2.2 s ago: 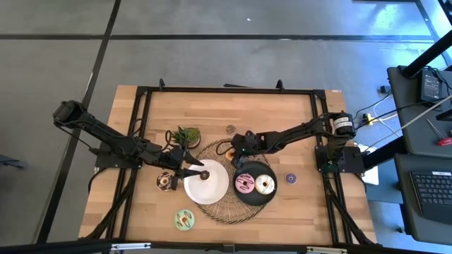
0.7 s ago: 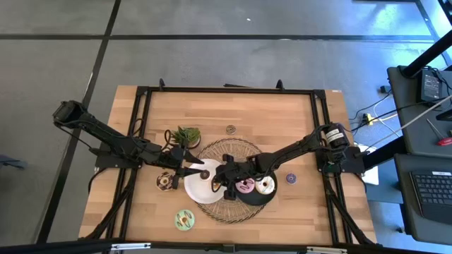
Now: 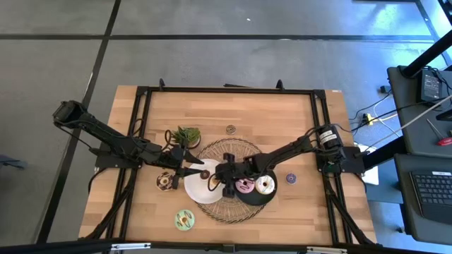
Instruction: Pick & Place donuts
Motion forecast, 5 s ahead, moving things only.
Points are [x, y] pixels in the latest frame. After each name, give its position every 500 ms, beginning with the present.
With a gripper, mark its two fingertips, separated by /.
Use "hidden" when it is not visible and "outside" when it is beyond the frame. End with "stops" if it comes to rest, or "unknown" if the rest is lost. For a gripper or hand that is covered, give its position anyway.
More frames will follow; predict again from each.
robot's left gripper: [205, 164]/[203, 171] [205, 164]/[203, 171] [205, 164]/[203, 171] [204, 165]/[203, 172] [204, 165]/[203, 172] [205, 159]/[204, 166] [222, 139]/[222, 146] [231, 127]/[233, 134] [230, 126]/[233, 133] [228, 122]/[232, 129] [227, 124]/[231, 129]
robot's right gripper: [216, 179]/[216, 178] [215, 179]/[215, 177] [215, 180]/[216, 174] [226, 176]/[226, 170] [251, 157]/[253, 151] [264, 150]/[267, 144] [258, 150]/[260, 144] stops

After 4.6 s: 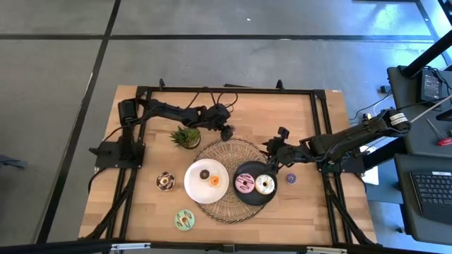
small brown striped donut: [231, 130] [231, 130] [230, 129] [222, 149] [213, 187] stops
robot's left gripper: [227, 122]/[232, 129] [227, 125]/[231, 129] [228, 126]/[230, 129] [224, 148]/[224, 148] [212, 185]/[212, 185] [208, 185]/[208, 186] [211, 179]/[212, 180] [210, 182]/[211, 183] stops

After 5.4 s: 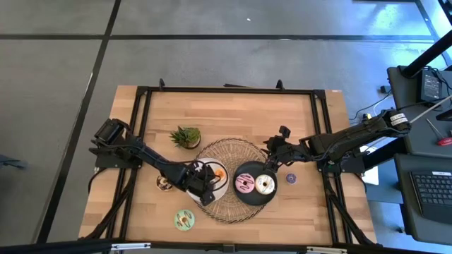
large chocolate sprinkled donut: [165, 181] [165, 181] [165, 181] [165, 181] [165, 181] [166, 182] [166, 182] [169, 179] [187, 176] [212, 184] [219, 185]
robot's left gripper: [210, 183]/[211, 185] [210, 182]/[212, 186] [190, 174]/[194, 179] [165, 174]/[170, 177] [158, 177]/[163, 179] [158, 177]/[164, 180] [159, 179]/[163, 180] [162, 177]/[163, 177] [189, 169]/[189, 169] [217, 181]/[217, 181] [219, 180]/[219, 180]
robot's right gripper: [261, 149]/[263, 143] [261, 149]/[263, 143] [261, 149]/[264, 143] [262, 149]/[264, 143] [262, 149]/[264, 143] [262, 149]/[264, 143] [262, 149]/[264, 143] [261, 149]/[264, 143] [248, 153]/[249, 146] [233, 177]/[231, 170] [225, 192]/[221, 186]

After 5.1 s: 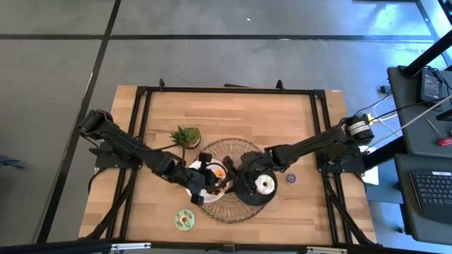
large chocolate sprinkled donut: [220, 186] [219, 185] [219, 180] [236, 168] [251, 166] [254, 166] stops
robot's left gripper: [219, 180]/[219, 180] [220, 181]/[220, 181] [221, 179]/[221, 182] [214, 170]/[214, 177] [212, 168]/[213, 175] [212, 168]/[213, 175] [212, 169]/[213, 175] [207, 189]/[207, 196] [192, 208]/[193, 214] [186, 210]/[187, 216] [188, 211]/[188, 217]
robot's right gripper: [224, 192]/[220, 187] [223, 189]/[221, 187] [222, 186]/[222, 186] [236, 174]/[236, 174] [252, 170]/[252, 170] [256, 169]/[256, 169] [256, 175]/[256, 168] [254, 173]/[254, 161] [253, 167]/[254, 156] stops

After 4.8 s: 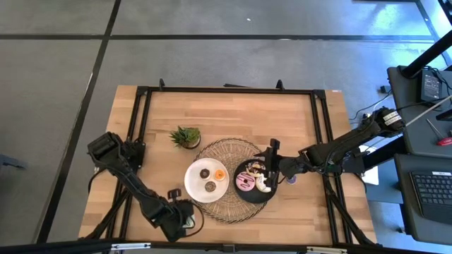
large green donut: [185, 219] [186, 220] [188, 219] [206, 181] [221, 149] [222, 147] [221, 147] [221, 146] [222, 143] [239, 164] [255, 186]
robot's left gripper: [186, 211]/[187, 217] [187, 213]/[188, 217] [191, 214]/[191, 215] [214, 170]/[214, 170] [222, 145]/[222, 145] [222, 143]/[222, 143] [223, 143]/[223, 143] [223, 144]/[223, 145] [223, 146]/[225, 150] [211, 154]/[216, 161] [218, 155]/[222, 162]
robot's right gripper: [252, 167]/[254, 156] [253, 167]/[254, 156] [252, 167]/[254, 156] [246, 170]/[247, 159] [236, 166]/[238, 151] [232, 158]/[234, 145] [230, 157]/[232, 146] [227, 149]/[228, 145] [229, 145]/[229, 144] [243, 153]/[243, 153] [262, 189]/[262, 188]

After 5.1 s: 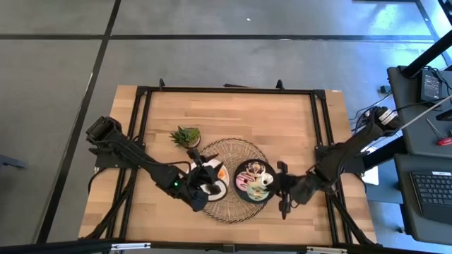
small purple donut: [291, 179] [291, 179] [291, 179] [291, 179] [291, 179] [291, 179] [291, 179] [291, 179] [283, 172] [263, 157] [251, 147]
robot's left gripper: [219, 154]/[223, 162] [219, 155]/[223, 162] [219, 155]/[223, 162] [218, 155]/[222, 162] [218, 155]/[222, 162] [219, 156]/[223, 164] [220, 159]/[223, 167] [220, 159]/[223, 167] [221, 162]/[224, 170] [234, 156]/[237, 162] [237, 152]/[240, 157]
robot's right gripper: [264, 189]/[264, 189] [262, 190]/[262, 190] [262, 191]/[262, 190] [262, 193]/[262, 189] [262, 187]/[263, 181] [289, 178]/[292, 173] [291, 178]/[295, 173] [292, 179]/[295, 176] [293, 171]/[293, 171] [260, 154]/[260, 154] [246, 145]/[246, 145]

